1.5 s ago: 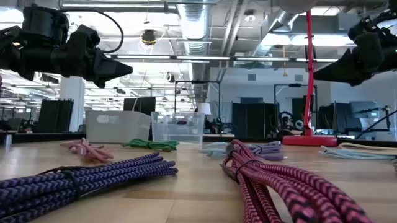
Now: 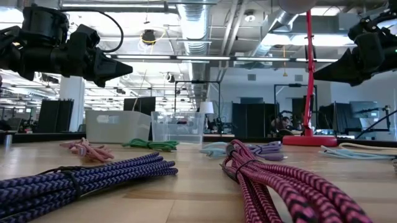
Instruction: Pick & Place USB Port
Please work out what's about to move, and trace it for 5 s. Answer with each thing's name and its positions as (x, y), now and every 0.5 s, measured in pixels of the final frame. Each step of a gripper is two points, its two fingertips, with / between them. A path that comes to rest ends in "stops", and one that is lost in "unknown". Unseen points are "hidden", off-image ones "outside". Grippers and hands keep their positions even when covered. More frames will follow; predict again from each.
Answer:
lavender cable bundle: (259, 151) (259, 151) (259, 151) (259, 151) (259, 151) (259, 151) (259, 151) (258, 151) (252, 149) (245, 126) (227, 82)
light blue cable bundle: (228, 149) (228, 149) (228, 149) (228, 149) (228, 149) (228, 149) (228, 149) (228, 149) (223, 148) (219, 148) (218, 149)
robot's right gripper: (313, 76)/(313, 77) (313, 75)/(313, 77) (312, 69)/(312, 72) (306, 68)/(305, 70) (287, 78)/(285, 79) (277, 99)/(270, 101) (271, 140)/(263, 135) (267, 156)/(262, 149) (264, 153)/(263, 152) (259, 127)/(259, 127) (232, 75)/(232, 75)

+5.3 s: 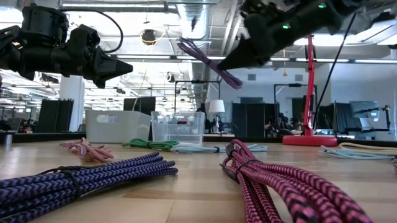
lavender cable bundle: (210, 63) (194, 72) (182, 90) (179, 110) (180, 112) (177, 123) (176, 128) stops
robot's left gripper: (133, 69)/(132, 68) (133, 69)/(132, 68) (133, 69)/(132, 68) (133, 69)/(132, 68) (133, 69)/(132, 68) (132, 71)/(131, 70) (116, 66)/(115, 65) (105, 69)/(104, 68) (105, 66)/(104, 65) stops
robot's right gripper: (216, 67)/(216, 67) (194, 77)/(194, 77) (181, 92)/(181, 92) (181, 112)/(181, 112) (182, 113)/(182, 113) (179, 112)/(184, 112) (174, 105)/(180, 105) (172, 84)/(177, 86) (166, 84)/(169, 88) (168, 92)/(173, 97) (165, 125)/(172, 126)

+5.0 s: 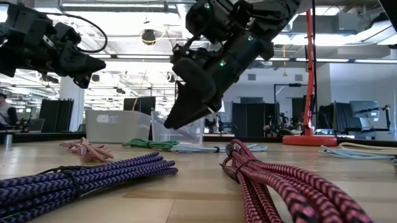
green cable bundle: (151, 145) (151, 145) (140, 142) (131, 139) (154, 100) (173, 100) (186, 98) (179, 102) (175, 120) (177, 126) (177, 126)
robot's right gripper: (165, 125)/(172, 126) (166, 129)/(173, 130) (161, 151)/(165, 151) (161, 143)/(161, 143) (180, 101)/(181, 101) (203, 99)/(204, 99) (204, 101)/(204, 101) (193, 111)/(194, 111) (181, 118)/(184, 118) (181, 108)/(187, 108) (199, 111)/(200, 110)

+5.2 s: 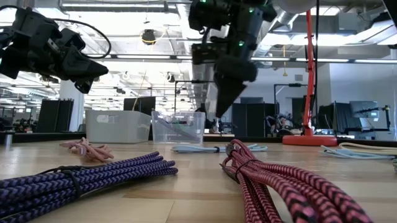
light blue cable bundle: (218, 149) (218, 149) (218, 149) (218, 149) (217, 148) (215, 142) (201, 114) (187, 87) (188, 87) (179, 111) (180, 122)
robot's right gripper: (218, 117)/(217, 116) (233, 120)/(230, 119) (243, 143)/(240, 139) (243, 148)/(241, 145) (243, 168)/(243, 167) (227, 134)/(227, 134) (197, 92)/(197, 92) (194, 89)/(194, 89) (194, 89)/(194, 89) (184, 113)/(184, 113) (182, 105)/(184, 106)

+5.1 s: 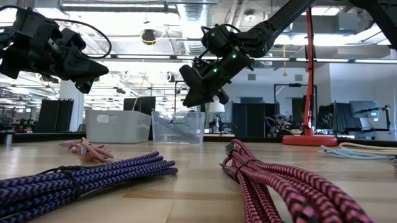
robot's left gripper: (107, 72)/(106, 70) (107, 72)/(106, 70) (97, 63)/(95, 61) (101, 60)/(95, 55) (105, 68)/(101, 64) (105, 84)/(101, 81) (122, 100)/(113, 96) (117, 110)/(106, 107) (113, 114)/(100, 110) (94, 122)/(78, 117) (94, 147)/(76, 145)
robot's right gripper: (182, 105)/(184, 106) (166, 97)/(168, 100) (182, 49)/(183, 52) (225, 32)/(226, 34) (266, 18)/(265, 21) (300, 30)/(299, 33) (304, 38)/(303, 41) (304, 50)/(304, 53) stops

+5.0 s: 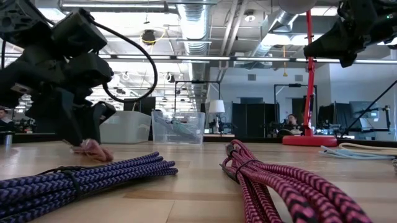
light pink cable bundle: (90, 151) (103, 149) (124, 126) (158, 73) (168, 80) (177, 100) (176, 112) (175, 121) stops
robot's left gripper: (94, 147)/(76, 145) (88, 150)/(82, 149) (108, 127)/(108, 127) (154, 68)/(154, 68) (166, 80)/(166, 80) (168, 107)/(168, 107) (166, 109)/(169, 109) (175, 97)/(177, 95) (161, 62)/(161, 58) (153, 41)/(151, 36) (153, 42)/(152, 37)
robot's right gripper: (304, 49)/(304, 52) (304, 49)/(304, 52) (305, 50)/(305, 53) (305, 52)/(305, 55) (305, 54)/(305, 56) (306, 56)/(306, 58) (306, 56)/(306, 58) (306, 56)/(306, 58) (311, 63)/(310, 65) (324, 79)/(322, 82) (353, 114)/(352, 119)

